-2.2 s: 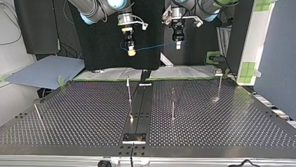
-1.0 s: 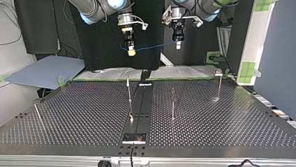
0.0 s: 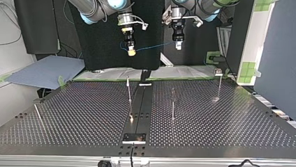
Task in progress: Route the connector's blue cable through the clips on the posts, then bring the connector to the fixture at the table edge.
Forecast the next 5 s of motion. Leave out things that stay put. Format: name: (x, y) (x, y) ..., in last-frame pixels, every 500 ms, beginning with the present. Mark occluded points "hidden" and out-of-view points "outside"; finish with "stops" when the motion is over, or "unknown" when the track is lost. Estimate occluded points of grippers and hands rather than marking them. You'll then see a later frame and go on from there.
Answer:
blue cable with connector: (152, 47) (152, 47) (152, 47) (152, 47) (152, 47) (152, 47) (151, 48) (153, 48) (159, 47) (160, 50) (159, 59)
robot's left gripper: (178, 48) (178, 48) (178, 48) (178, 48) (178, 48) (178, 48) (176, 52) (176, 52) (177, 62) (181, 61) (188, 64)
robot's right gripper: (132, 53) (132, 53) (132, 53) (132, 53) (132, 53) (132, 53) (132, 53) (132, 53) (142, 54) (142, 53) (133, 62)

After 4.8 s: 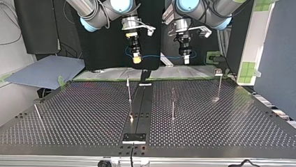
blue cable with connector: (160, 56) (156, 64) (155, 74) (153, 83) (152, 85) (150, 86) (149, 88) (147, 92) (146, 93) (145, 91) (144, 91)
robot's left gripper: (187, 63) (191, 70) (192, 82) (193, 90) (192, 94) (193, 101) (192, 105) (192, 107) (192, 106) (186, 95) (181, 89)
robot's right gripper: (138, 60) (127, 68) (121, 78) (116, 86) (114, 89) (112, 90) (108, 93) (102, 95) stops

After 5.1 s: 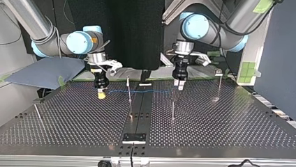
robot's left gripper: (179, 87) (176, 84) (179, 84) (179, 83) (173, 86) (159, 85) (156, 90) (156, 96) (158, 96) stops

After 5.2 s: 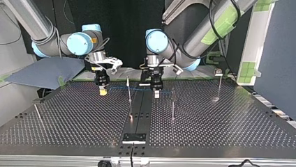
blue cable with connector: (144, 89) (143, 86) (142, 82) (141, 79) (139, 77) (138, 76) (137, 75) (135, 75) (134, 75) stops
robot's left gripper: (157, 97) (154, 91) (150, 87) (149, 82) (148, 80) (145, 77) (143, 77) (140, 79) stops
robot's right gripper: (105, 90) (105, 82) (104, 75) (101, 71) (100, 71) (100, 71) (98, 71) (95, 74) (92, 74) stops

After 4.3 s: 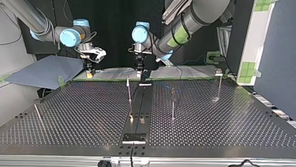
blue cable with connector: (133, 74) (133, 75) (133, 76) (133, 79) (132, 81) stops
robot's left gripper: (139, 76) (140, 79) (140, 79) (140, 82) (141, 86) (142, 89) (143, 91) (142, 90) (138, 86) (138, 82) (133, 78)
robot's right gripper: (91, 74) (91, 75) (91, 76) (90, 76) (89, 77) (87, 79) stops

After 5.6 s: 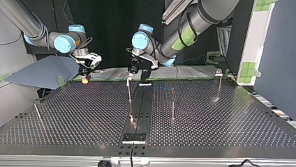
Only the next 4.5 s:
robot's left gripper: (131, 77) (129, 77) (124, 71) (125, 68) (130, 58) (134, 53) (138, 51) (149, 53) (162, 53) (166, 50)

